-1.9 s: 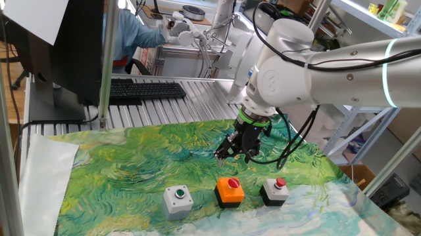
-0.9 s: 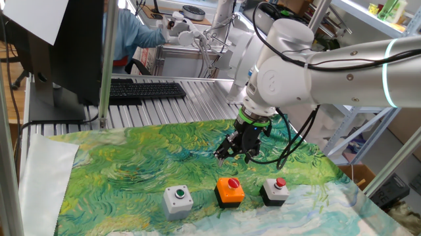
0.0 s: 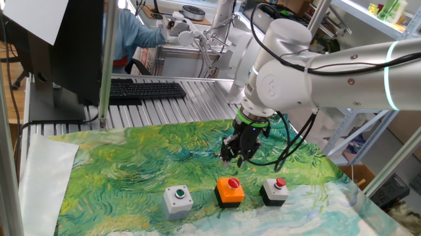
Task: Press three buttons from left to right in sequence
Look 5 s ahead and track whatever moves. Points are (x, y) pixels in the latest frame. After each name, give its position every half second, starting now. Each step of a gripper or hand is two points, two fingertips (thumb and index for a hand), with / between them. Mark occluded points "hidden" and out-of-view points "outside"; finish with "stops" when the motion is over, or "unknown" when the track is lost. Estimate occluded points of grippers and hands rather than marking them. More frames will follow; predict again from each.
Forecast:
operator's hand: (168, 28)/(165, 20) (168, 28)/(165, 20) (168, 28)/(165, 20) (169, 28)/(165, 20) (171, 27)/(167, 19) (174, 26)/(170, 18) (175, 26)/(172, 18) (177, 25)/(173, 17) stops
gripper: (222, 167)/(240, 166) (230, 167)/(232, 167) (231, 167)/(231, 167) (231, 167)/(231, 167) (234, 166)/(234, 166) (240, 165)/(240, 165) (242, 162)/(242, 162) (245, 162)/(245, 162) (257, 160)/(257, 160) stops

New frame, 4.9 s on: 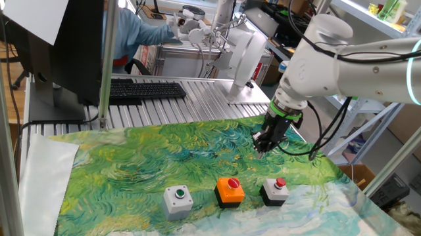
operator's hand: (179, 24)/(176, 16) (179, 24)/(176, 16) (179, 24)/(176, 16) (170, 24)/(167, 16) (161, 24)/(158, 16) (157, 24)/(154, 17) (157, 24)/(154, 17) (157, 24)/(154, 17) (158, 24)/(155, 17) stops
gripper: (257, 158)/(257, 158) (256, 158)/(256, 158) (257, 158)/(257, 158) (256, 157)/(256, 157) (257, 158)/(257, 158) (257, 158)/(257, 158) (256, 157)/(256, 157) (257, 158)/(257, 158) (256, 158)/(256, 158) (257, 158)/(257, 158) (268, 155)/(268, 155)

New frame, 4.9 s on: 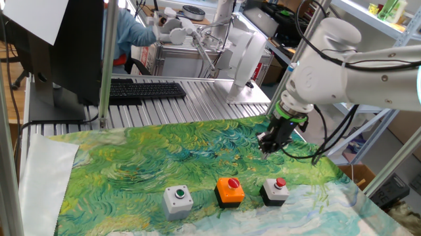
operator's hand: (160, 24)/(157, 16) (167, 25)/(164, 17) (171, 26)/(168, 18) (172, 26)/(169, 18) (172, 26)/(169, 18) (172, 26)/(169, 18) (172, 26)/(169, 18) (172, 26)/(169, 18) (167, 26)/(164, 18) (160, 26)/(157, 19) (160, 26)/(157, 19)
gripper: (264, 157)/(264, 157) (280, 150)/(280, 150) (288, 163)/(288, 163) (289, 159)/(289, 159) stops

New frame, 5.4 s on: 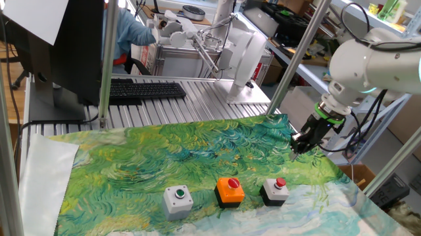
operator's hand: (160, 27)/(157, 20) (161, 29)/(158, 21) (162, 31)/(159, 23) (162, 32)/(159, 24) (161, 33)/(158, 25) (161, 34)/(158, 26) (160, 35)/(157, 28) (160, 35)/(157, 28) (160, 37)/(157, 29) stops
gripper: (290, 158)/(290, 158) (291, 159)/(291, 159) (293, 163)/(293, 163) (294, 168)/(294, 168) (294, 170)/(294, 170) (289, 175)/(289, 175) (288, 176)/(288, 176) (287, 177)/(287, 177) (286, 179)/(286, 179) (282, 183)/(282, 183) (283, 184)/(283, 184)

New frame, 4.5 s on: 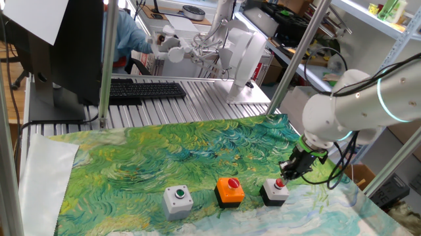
operator's hand: (159, 41)/(155, 33) (159, 39)/(156, 31) (160, 37)/(156, 29) (161, 31)/(158, 23) stops
gripper: (282, 183)/(282, 183) (283, 185)/(283, 185) (288, 180)/(288, 180) (292, 169)/(292, 169) (291, 170)/(291, 170) (289, 170)/(289, 170) (288, 169)/(288, 169) (286, 169)/(286, 169) stops

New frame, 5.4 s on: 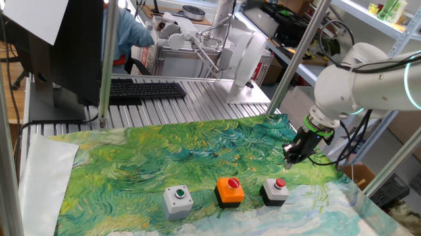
operator's hand: (159, 29)/(155, 22) (159, 29)/(156, 22) (168, 33)/(164, 26) (169, 32)/(166, 24) (171, 31)/(168, 24) (176, 29)/(172, 22) stops

